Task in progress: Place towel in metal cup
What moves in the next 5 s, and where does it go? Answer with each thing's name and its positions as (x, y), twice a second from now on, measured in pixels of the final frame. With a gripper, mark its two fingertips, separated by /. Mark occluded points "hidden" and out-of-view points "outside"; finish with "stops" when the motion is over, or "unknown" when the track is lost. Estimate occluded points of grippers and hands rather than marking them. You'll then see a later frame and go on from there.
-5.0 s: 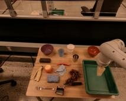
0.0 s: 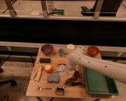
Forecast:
robot's right gripper: (70, 76)/(65, 63) (69, 75)/(65, 63) (69, 75)/(64, 62) (69, 75)/(65, 63) (69, 75)/(65, 63) (68, 76)/(65, 64) (67, 76)/(63, 64) (65, 75)/(61, 64) (64, 75)/(60, 64) (64, 75)/(60, 64) (65, 76)/(61, 65)

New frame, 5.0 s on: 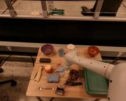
light blue towel: (61, 71) (62, 70) (63, 70) (65, 69) (66, 69) (67, 68) (69, 68) (70, 68) (71, 67) (72, 67) (74, 66)
robot's right gripper: (65, 76)/(61, 65) (66, 74)/(64, 68) (65, 71)/(65, 70) (66, 70)/(66, 68) (69, 69)/(68, 67) (71, 68)/(70, 67) (73, 67)/(73, 66) (75, 67)/(75, 66) (76, 67)/(76, 66) (78, 67)/(77, 65) (78, 65)/(78, 63)

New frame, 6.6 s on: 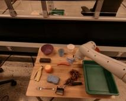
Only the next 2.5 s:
light blue towel: (71, 60) (71, 59) (71, 57) (72, 56) (73, 55) (73, 54)
robot's right gripper: (75, 59)/(75, 58) (79, 54)/(79, 53) (77, 54)/(77, 54) (75, 54)/(75, 53) (78, 54)/(77, 53) (77, 54)/(77, 53)

